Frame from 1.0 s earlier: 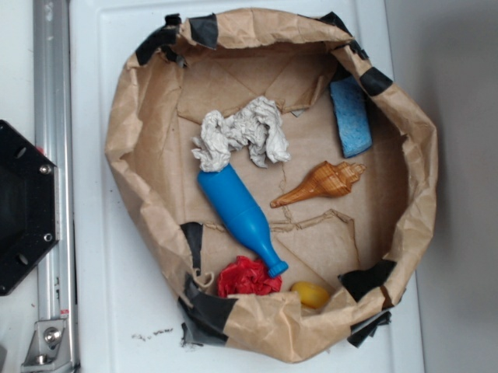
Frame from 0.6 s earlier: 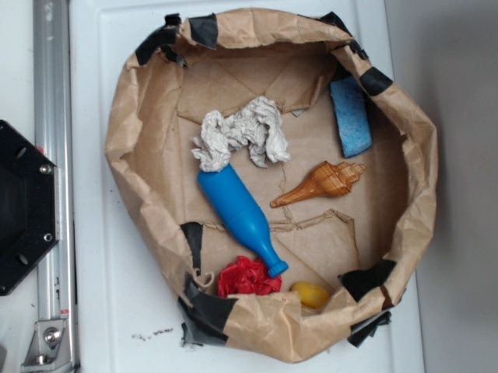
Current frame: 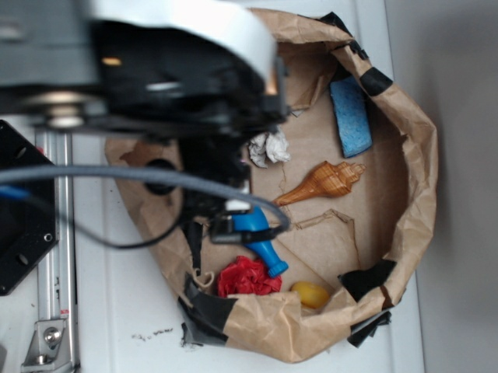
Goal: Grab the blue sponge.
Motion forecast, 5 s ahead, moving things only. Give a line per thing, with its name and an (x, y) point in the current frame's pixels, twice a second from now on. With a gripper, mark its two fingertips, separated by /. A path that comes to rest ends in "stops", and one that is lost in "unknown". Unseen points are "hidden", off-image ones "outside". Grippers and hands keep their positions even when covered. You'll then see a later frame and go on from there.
blue sponge: (351, 117) (351, 117) (350, 117) (349, 119) (348, 124) (353, 133) (359, 142) stops
blue plastic bottle: (240, 218) (240, 218) (240, 218) (241, 217) (246, 215) (253, 209) (259, 204) stops
crumpled white paper: (241, 134) (241, 134) (241, 134) (241, 136) (240, 145) (232, 146) (225, 147) stops
black robot gripper: (214, 198)/(214, 128) (266, 177)/(280, 116) (302, 157)/(323, 103) (311, 144)/(331, 94) (310, 155)/(331, 105) (297, 162)/(322, 113) (284, 169)/(313, 120) (297, 164)/(324, 117) (310, 159)/(335, 113) (303, 168)/(330, 122) (303, 176)/(330, 131)

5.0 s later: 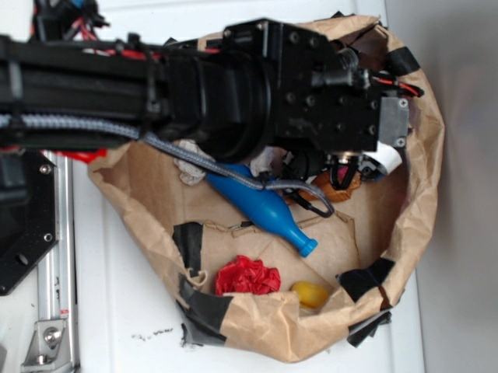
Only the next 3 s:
blue sponge: (359, 145) (359, 152) (359, 153) (362, 152) (367, 151) (346, 135) (307, 109)
brown spiral seashell: (324, 186) (325, 192) (326, 193) (331, 195) (339, 197) (338, 195) (331, 189)
black robot gripper: (303, 176)/(330, 131) (300, 181)/(328, 136) (303, 178)/(330, 133) (313, 174)/(336, 132) (326, 171)/(345, 135) (315, 155)/(328, 120) (288, 132)/(294, 93)

